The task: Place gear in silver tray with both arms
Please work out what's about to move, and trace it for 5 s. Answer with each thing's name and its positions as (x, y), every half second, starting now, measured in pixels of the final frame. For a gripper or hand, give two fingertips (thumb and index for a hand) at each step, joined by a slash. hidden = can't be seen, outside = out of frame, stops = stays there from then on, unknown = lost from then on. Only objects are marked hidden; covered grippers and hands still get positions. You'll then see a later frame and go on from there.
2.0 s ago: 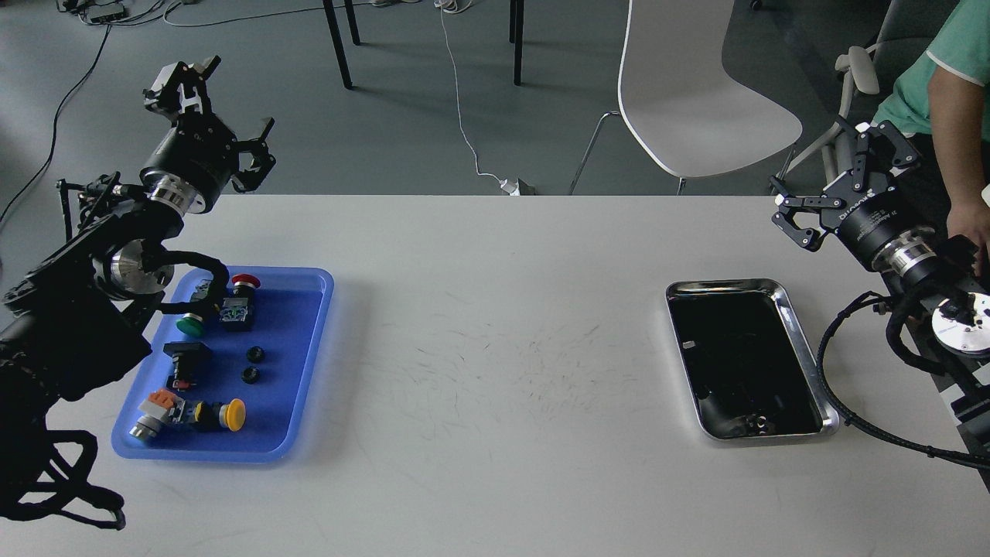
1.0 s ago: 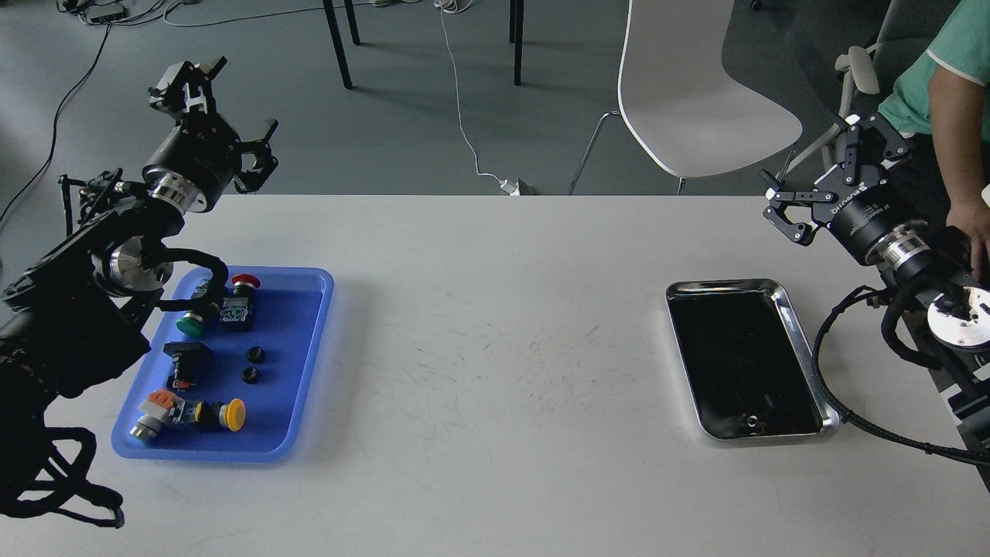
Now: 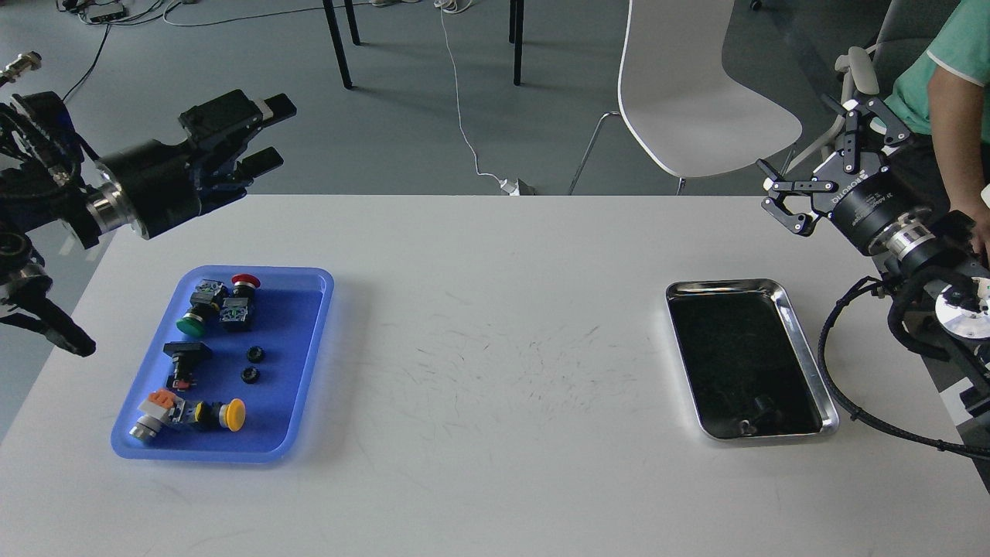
small black gear: (255, 354) (255, 354) hidden hidden (255, 354) (255, 354) (255, 354) (255, 349) (245, 336) (320, 273) (468, 308)
robot's left gripper: (286, 111)/(275, 158) (313, 309)/(267, 281) (299, 350)/(254, 318) (285, 347)/(240, 325) (272, 355)/(229, 334) (267, 362)/(230, 344) (262, 363)/(245, 355) (256, 363)/(252, 361) (245, 338)/(241, 336) (308, 272)/(305, 270) (466, 305)/(463, 302)
robot's right gripper: (823, 97)/(763, 157) (821, 104)/(762, 163) (808, 109)/(752, 169) (807, 108)/(751, 168) (807, 109)/(751, 169) (808, 109)/(752, 169) (808, 110)/(752, 170) (807, 111)/(752, 170) (806, 106)/(750, 166) (804, 112)/(750, 173) (837, 112)/(783, 174)

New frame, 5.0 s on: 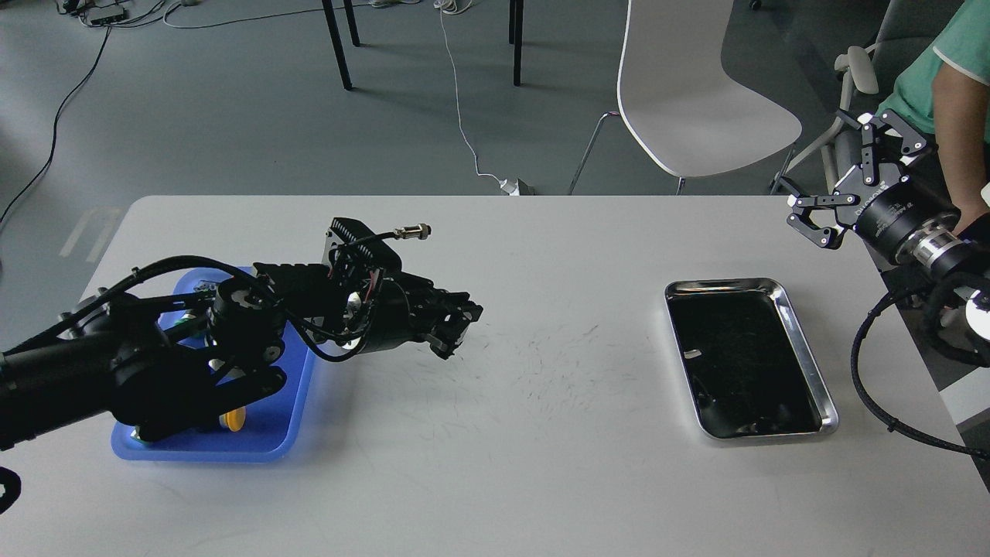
small black gear: (473, 309) (503, 323) (533, 337) (548, 345) (548, 345) (548, 345) (548, 345) (548, 345) (548, 345) hidden hidden
human hand: (951, 244)/(971, 266) (950, 246)/(969, 265) (949, 247)/(967, 264) (948, 248)/(965, 263) (948, 248)/(964, 262) (948, 250)/(962, 263) (948, 252)/(962, 266) (948, 255)/(961, 268) (949, 263)/(964, 276) (955, 272)/(972, 287) (964, 262)/(979, 280)
robot's left gripper: (469, 306)/(466, 304) (565, 347)/(561, 344) (551, 351)/(540, 342) (564, 366)/(521, 337) (571, 228)/(521, 225) (498, 145)/(452, 157) (491, 140)/(445, 152) (487, 135)/(441, 148) (482, 124)/(437, 139) (462, 112)/(418, 131) (454, 100)/(411, 120)
robot's right gripper: (838, 112)/(784, 174) (837, 124)/(786, 185) (834, 127)/(783, 188) (834, 130)/(783, 191) (797, 140)/(761, 205) (795, 255)/(840, 290) (729, 266)/(780, 284) (610, 317)/(662, 310) (548, 330)/(600, 315) (528, 346)/(577, 329) (522, 360)/(567, 341)

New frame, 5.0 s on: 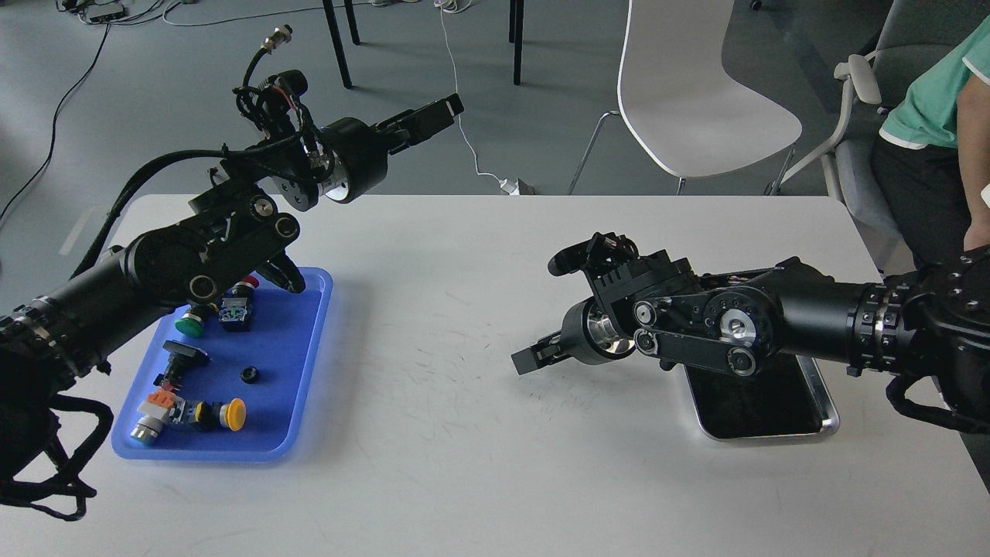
human hand: (964, 263)/(979, 280) (962, 248)/(979, 266) (962, 241)/(981, 260) (963, 245)/(981, 264) (965, 249)/(981, 269) (963, 261)/(975, 283) (961, 269)/(973, 285) (967, 264)/(979, 282) (959, 275)/(970, 288) outside outside
robot's left gripper: (455, 100)/(411, 120) (458, 98)/(415, 119) (456, 98)/(413, 119) (456, 100)/(413, 121) (462, 103)/(419, 123) (463, 104)/(420, 124) (463, 103)/(420, 124) (430, 67)/(392, 97) (229, 11)/(251, 81) (184, 61)/(228, 126) (249, 186)/(212, 206)
robot's right gripper: (522, 360)/(567, 341) (529, 351)/(554, 339) (549, 347)/(550, 347) (595, 279)/(596, 279) (785, 282)/(786, 282) (740, 313)/(741, 313) (702, 320)/(755, 318) (696, 208)/(744, 229) (817, 80)/(795, 148) (879, 111)/(814, 162) (874, 115)/(810, 167)

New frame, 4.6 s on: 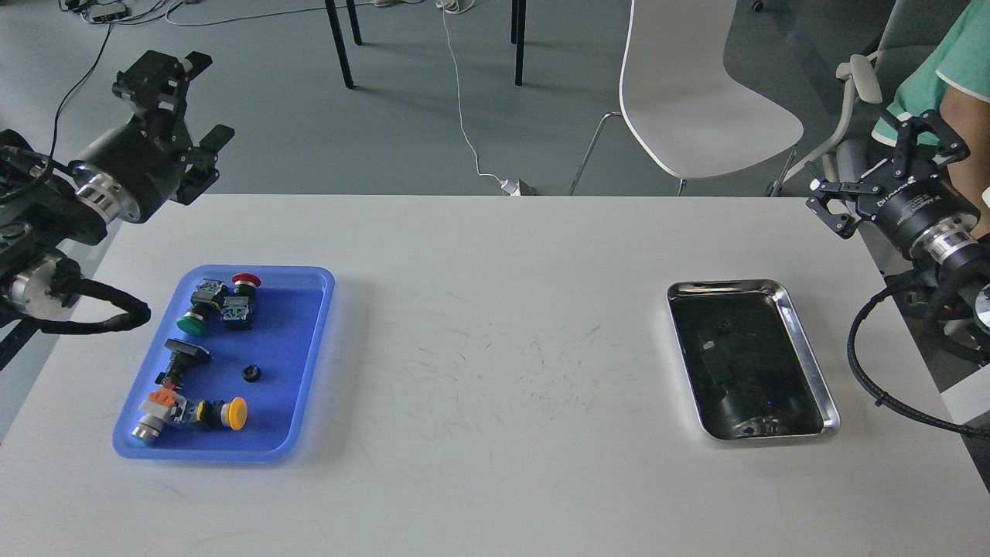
small black gear: (251, 374) hidden hidden (251, 374) (251, 374) (250, 369) (271, 325) (380, 279) (527, 330) (579, 358) (573, 359)
robot's left gripper: (199, 62)/(224, 129) (266, 240)/(218, 231) (284, 359)/(245, 315) (263, 386)/(231, 353) (257, 389)/(242, 373) (247, 381)/(243, 376) (243, 323)/(239, 319) (400, 280)/(396, 277) (530, 344)/(526, 340) (587, 366)/(581, 360) (569, 368)/(558, 357)
robot's right gripper: (878, 110)/(813, 160) (868, 121)/(806, 172) (854, 125)/(794, 177) (857, 127)/(798, 180) (855, 125)/(796, 178) (854, 125)/(795, 178) (857, 120)/(798, 174) (865, 119)/(806, 173) (872, 113)/(811, 168) stops

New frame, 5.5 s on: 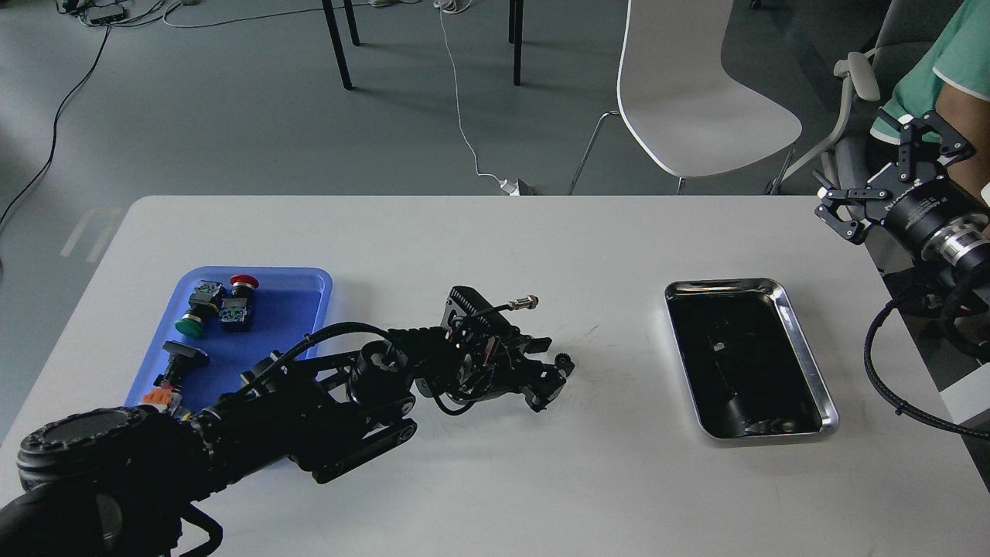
human hand: outside outside outside (928, 136)/(918, 144) (888, 77)/(855, 84) outside outside outside outside outside outside
robot's left gripper: (571, 374)/(542, 346) (616, 304)/(572, 272) (496, 78)/(453, 102) (228, 9)/(253, 78) (194, 55)/(232, 120) (188, 50)/(226, 114) (184, 46)/(223, 111) (176, 45)/(216, 110) stops
robot's right gripper: (879, 113)/(818, 168) (869, 111)/(808, 166) (786, 84)/(742, 151) (592, 141)/(604, 200) (485, 259)/(538, 269) (490, 333)/(544, 318) (510, 351)/(561, 333) (531, 346)/(580, 330) (539, 359)/(577, 346) (543, 365)/(573, 354) (556, 362)/(568, 357)

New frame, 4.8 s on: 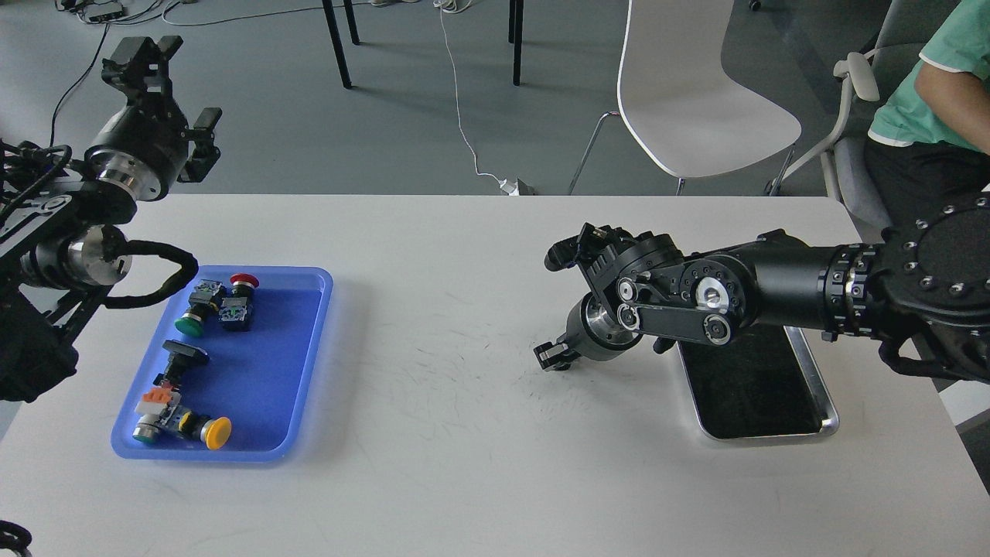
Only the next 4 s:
small black gear: (563, 362) (562, 358) (639, 294) (724, 346) (744, 382) stops
robot's left gripper: (170, 43)/(211, 108) (170, 43)/(211, 108) (172, 44)/(212, 109) (183, 47)/(222, 112) (179, 46)/(218, 111) (179, 46)/(218, 110) (179, 48)/(218, 112) (168, 38)/(208, 103) (274, 61)/(310, 123)
robot's right gripper: (551, 363)/(572, 354) (556, 357)/(563, 354) (616, 286)/(625, 284) (746, 339)/(755, 339) (727, 380)/(741, 379) (718, 364)/(742, 362) (700, 332)/(755, 331) (712, 148)/(739, 193) (849, 103)/(788, 155)

